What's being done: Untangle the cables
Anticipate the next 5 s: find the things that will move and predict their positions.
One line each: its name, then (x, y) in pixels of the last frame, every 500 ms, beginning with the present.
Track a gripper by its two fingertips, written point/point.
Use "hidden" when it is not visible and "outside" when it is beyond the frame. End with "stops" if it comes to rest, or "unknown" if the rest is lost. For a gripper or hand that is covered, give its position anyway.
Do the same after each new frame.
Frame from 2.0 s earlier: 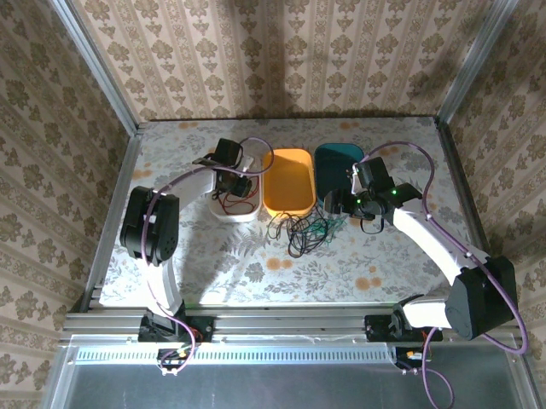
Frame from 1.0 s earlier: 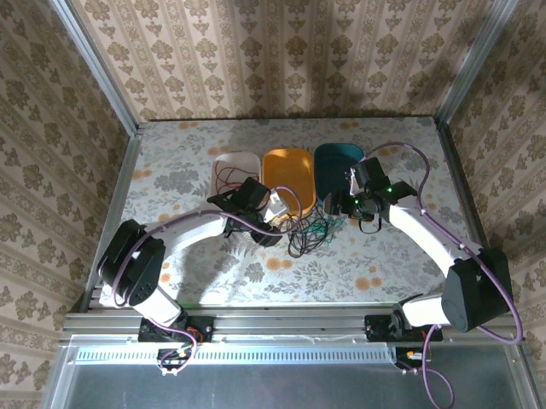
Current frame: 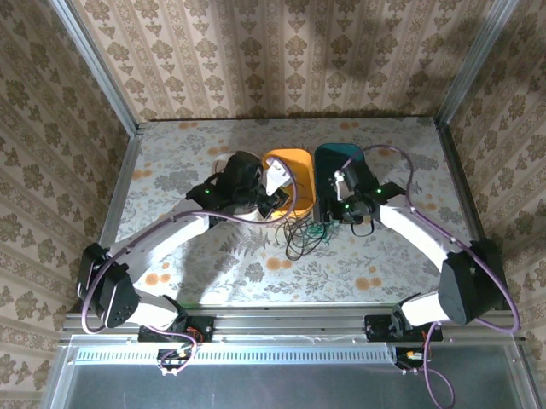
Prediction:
black cable: (291, 205) (294, 180) (293, 168) (292, 175) (288, 182) stops
black cable: (300, 230) (300, 230) (300, 230) (300, 230) (300, 230) (300, 230) (300, 230) (302, 226) (302, 214) (305, 205) (315, 204)
black cable: (303, 236) (303, 236) (303, 236) (303, 236) (303, 236) (303, 236) (303, 236) (303, 234) (303, 225) (306, 217) (310, 217)
black cable: (299, 239) (299, 239) (299, 239) (299, 239) (299, 239) (299, 239) (299, 239) (299, 238) (299, 229) (299, 221) (300, 220)
robot's left gripper: (287, 194)/(288, 195) (277, 159)/(278, 160) (279, 151)/(280, 152) (282, 157)/(282, 158) (278, 155)/(292, 167) (292, 180)/(302, 200) (301, 215)/(305, 226) (303, 221)/(303, 221) (306, 192)/(306, 193) stops
robot's right gripper: (316, 216)/(336, 217) (312, 229)/(332, 229) (324, 211)/(345, 212) (326, 211)/(347, 212) (326, 212)/(348, 213) (323, 218)/(344, 218) (328, 223)/(350, 223) (330, 220)/(352, 222) (330, 219)/(353, 220) (347, 210)/(370, 216) (367, 203)/(390, 215)

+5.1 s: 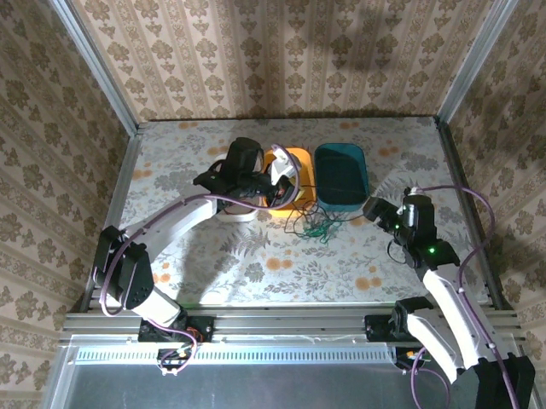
black cable: (317, 204) (316, 208) (309, 210) (304, 212) (303, 212) (307, 187) (303, 170) (298, 164) (294, 172) (293, 177) (291, 179)
black cable: (311, 217) (307, 224) (305, 228) (300, 229) (299, 232) (307, 241) (302, 249) (299, 253) stops
black cable: (300, 220) (301, 223) (299, 228) (298, 228) (297, 229) (298, 233) (297, 243) (297, 250) stops
robot's left gripper: (303, 190)/(303, 191) (303, 193)/(304, 193) (309, 196)/(309, 197) (311, 198)/(311, 199) (314, 200)/(314, 200) (300, 170)/(300, 170) (285, 146)/(285, 147) (285, 136)/(286, 137) (280, 153)/(281, 153) (283, 161)/(284, 161) (273, 162)/(281, 165)
robot's right gripper: (371, 203)/(394, 215) (387, 218)/(407, 237) (339, 215)/(360, 222) (306, 221)/(325, 216) (303, 217)/(318, 213) (323, 223)/(340, 224) (344, 226)/(364, 231) (355, 217)/(375, 224) stops

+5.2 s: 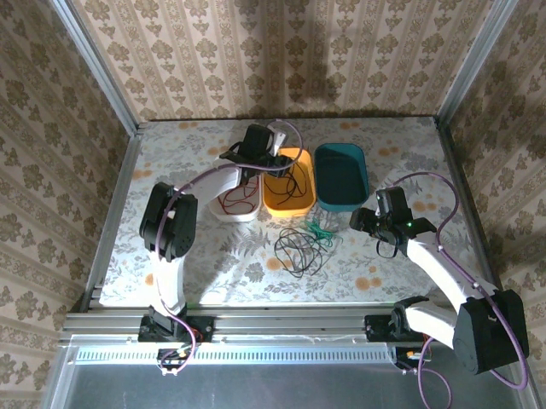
black cable: (299, 253) (299, 253) (299, 252) (299, 241) (305, 211) (307, 178) (298, 168) (292, 175) stops
robot's left gripper: (273, 157)/(287, 163) (283, 191)/(292, 205) (282, 224)/(288, 235) (289, 229)/(289, 229) (302, 189)/(303, 189) (296, 162)/(297, 162) (281, 141)/(281, 141) (277, 156)/(281, 158) (282, 170)/(296, 188) (282, 221)/(293, 240) (280, 223)/(290, 235)

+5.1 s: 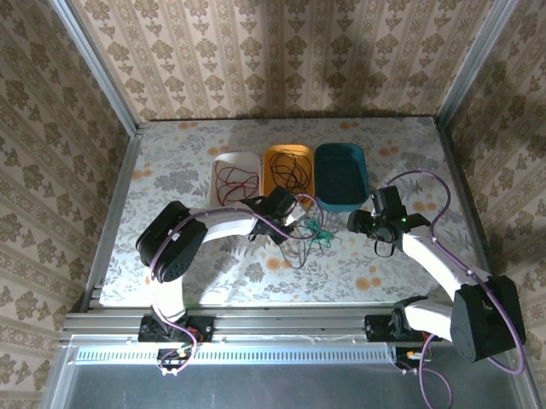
black cable: (294, 245) (293, 217) (291, 189) (290, 178) stops
green cable: (322, 233) (322, 233) (322, 233) (322, 233) (322, 233) (323, 235) (332, 228) (338, 217) (334, 212) (329, 211) (343, 218)
green cable: (319, 234) (319, 234) (319, 234) (319, 234) (318, 234) (319, 236) (326, 229) (331, 218) (324, 214) (317, 215) (306, 218)
robot's left gripper: (283, 228)/(285, 231) (283, 213)/(284, 214) (277, 154)/(278, 155) (286, 177)/(297, 191) (309, 211)/(315, 226) (318, 214)/(324, 227) (321, 213)/(325, 223) (314, 196)/(320, 208) (329, 198)/(332, 214) (327, 204)/(328, 205) (296, 197)/(297, 197)
robot's right gripper: (353, 223)/(374, 228) (353, 222)/(374, 228) (353, 221)/(373, 226) (328, 228)/(348, 228) (329, 241)/(343, 241) (338, 242)/(340, 242) (347, 227)/(348, 227) (353, 224)/(353, 224) (341, 207)/(341, 207) (338, 208)/(339, 208) (362, 222)/(362, 222)

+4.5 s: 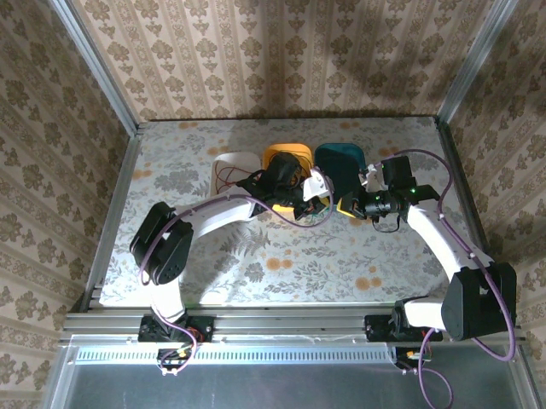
green cable: (329, 211) (343, 218) (357, 224) (362, 221) (349, 191) (343, 169) (341, 162) stops
green cable: (317, 215) (306, 218) (295, 222) (289, 225) stops
robot's left gripper: (327, 204)/(327, 205) (296, 197)/(296, 198) (276, 204)/(277, 204) (286, 213)/(286, 213) (288, 216)/(289, 216) stops
robot's right gripper: (338, 208)/(339, 208) (362, 222)/(363, 223) (395, 245)/(395, 245) (398, 241)/(398, 241) (384, 190)/(384, 190) (374, 176)/(374, 177) (361, 169)/(362, 170) (346, 172)/(359, 182) (335, 167)/(352, 175) (304, 221)/(318, 220) (299, 228)/(308, 227)

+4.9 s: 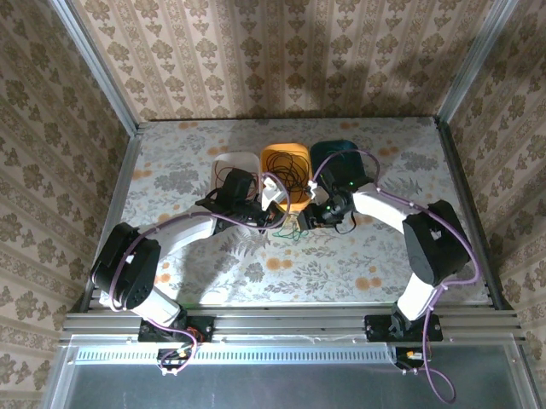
green cable: (291, 228) (290, 228) (303, 228) (318, 228) (324, 227) (324, 227) (324, 226) (324, 223) (332, 220) (355, 216) (369, 213)
robot's left gripper: (289, 217)/(289, 217) (289, 215)/(289, 216) (286, 212)/(287, 212) (279, 196)/(280, 197) (294, 204)/(297, 209) (310, 225)/(312, 230) (311, 229)/(311, 230) (300, 221)/(300, 221) (291, 197)/(291, 197) (275, 177)/(276, 178) (319, 201)/(324, 213)
robot's right gripper: (300, 228)/(310, 227) (298, 231)/(307, 231) (313, 230)/(313, 230) (355, 239)/(355, 239) (361, 243)/(361, 243) (360, 238)/(361, 239) (361, 237)/(361, 238) (374, 235)/(374, 236) (387, 247)/(387, 247) (398, 255)/(399, 255) (383, 237)/(384, 237)

